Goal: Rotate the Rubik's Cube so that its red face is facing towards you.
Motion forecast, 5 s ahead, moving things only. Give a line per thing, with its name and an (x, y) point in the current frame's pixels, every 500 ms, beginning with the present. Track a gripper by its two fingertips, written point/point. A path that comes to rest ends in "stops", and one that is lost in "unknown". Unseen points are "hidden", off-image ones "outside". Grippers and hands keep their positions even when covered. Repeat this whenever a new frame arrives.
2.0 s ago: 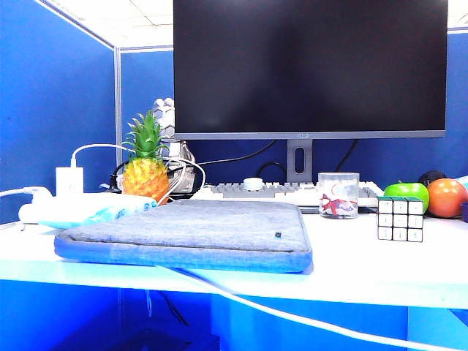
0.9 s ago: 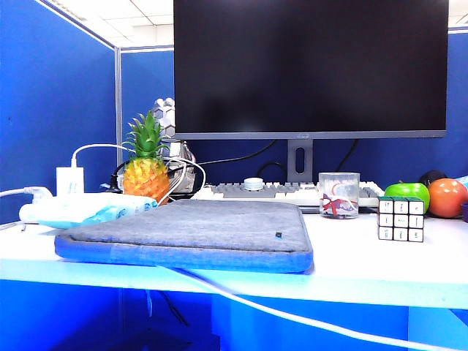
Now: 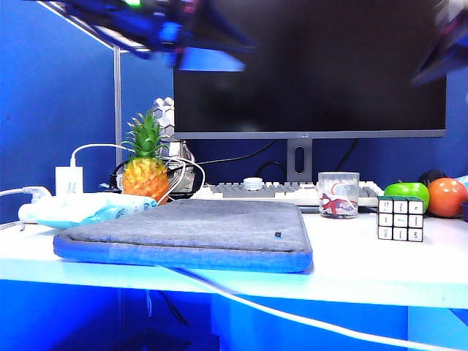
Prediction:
robot's left gripper: (253, 74)/(270, 57) (296, 106)/(305, 80) (309, 96)/(310, 59) (263, 182)/(267, 182) (272, 107)/(272, 106) (272, 103)/(272, 103) (278, 102)/(278, 102) (282, 101)/(282, 101) stops
robot's right gripper: (413, 76)/outside (376, 128)/(427, 138) (367, 162)/(414, 168) (371, 179)/(420, 187) (377, 183)/(428, 189) (399, 188)/(400, 188) (350, 189)/(351, 189) (365, 215)/(366, 215) (400, 226)/(401, 226) (349, 212)/(350, 212) (365, 218)/(366, 218)

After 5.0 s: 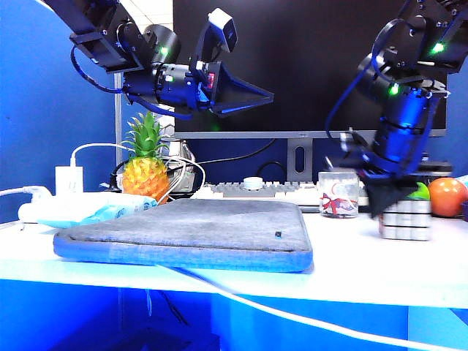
Rubik's Cube: (404, 218) (422, 217) stops
robot's left gripper: (282, 104)/(282, 104) (281, 106)/(281, 105) (283, 106)/(283, 105) (281, 113)/(281, 113) (271, 34)/(271, 34) outside outside (87, 65)/(87, 65) (85, 98)/(86, 97) (88, 72)/(90, 71) (82, 73)/(83, 72)
robot's right gripper: (367, 219)/(367, 219) (438, 228)/(439, 228) (445, 216)/(446, 216) (439, 149)/(440, 149) outside outside outside outside outside outside outside

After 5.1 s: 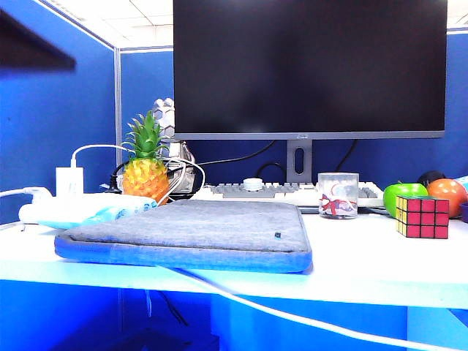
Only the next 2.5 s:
robot's left gripper: (77, 65)/(78, 64) (6, 78)/(9, 77) outside outside outside outside

